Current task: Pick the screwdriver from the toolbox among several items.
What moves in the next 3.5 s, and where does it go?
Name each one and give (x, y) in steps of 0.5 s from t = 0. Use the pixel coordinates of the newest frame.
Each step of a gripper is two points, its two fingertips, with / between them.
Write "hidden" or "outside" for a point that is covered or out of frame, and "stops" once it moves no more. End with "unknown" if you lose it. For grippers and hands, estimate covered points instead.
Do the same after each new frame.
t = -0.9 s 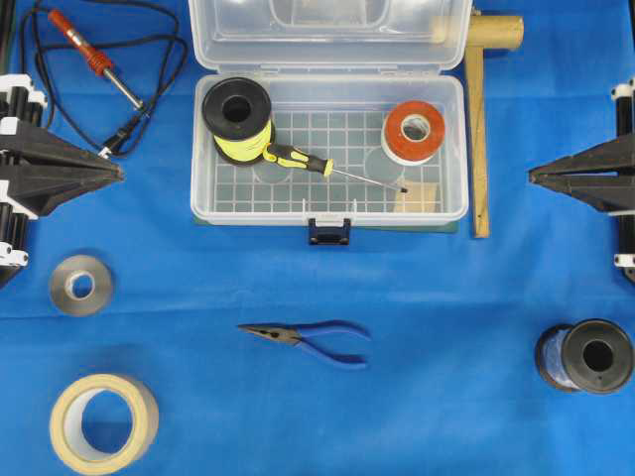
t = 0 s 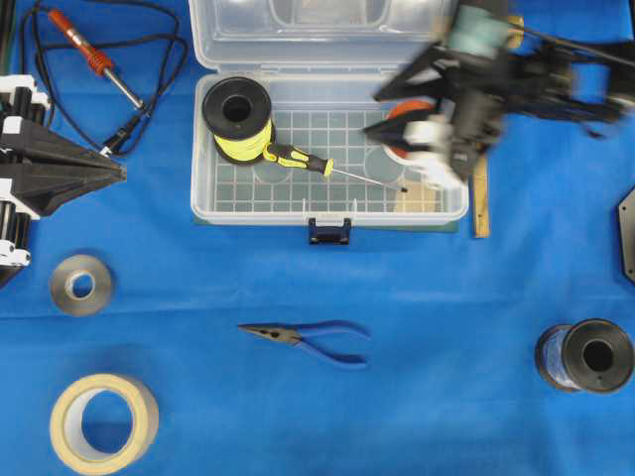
yellow and black screwdriver: (331, 169) (331, 169) (331, 169) (333, 167) (345, 225) (315, 296) (313, 300) (313, 301)
robot's left gripper: (114, 172)/(113, 178) (114, 172)/(114, 178) (114, 172)/(114, 179) (112, 171)/(111, 178) (111, 171)/(110, 177) (110, 171)/(110, 177) (110, 170)/(109, 177) (97, 167)/(96, 173)
robot's right gripper: (367, 136)/(384, 96) (297, 158)/(324, 115) (299, 170)/(315, 144) (304, 163)/(316, 145) (313, 213)/(324, 189) (286, 300)/(294, 277) (276, 308)/(284, 286) (286, 303)/(302, 248)

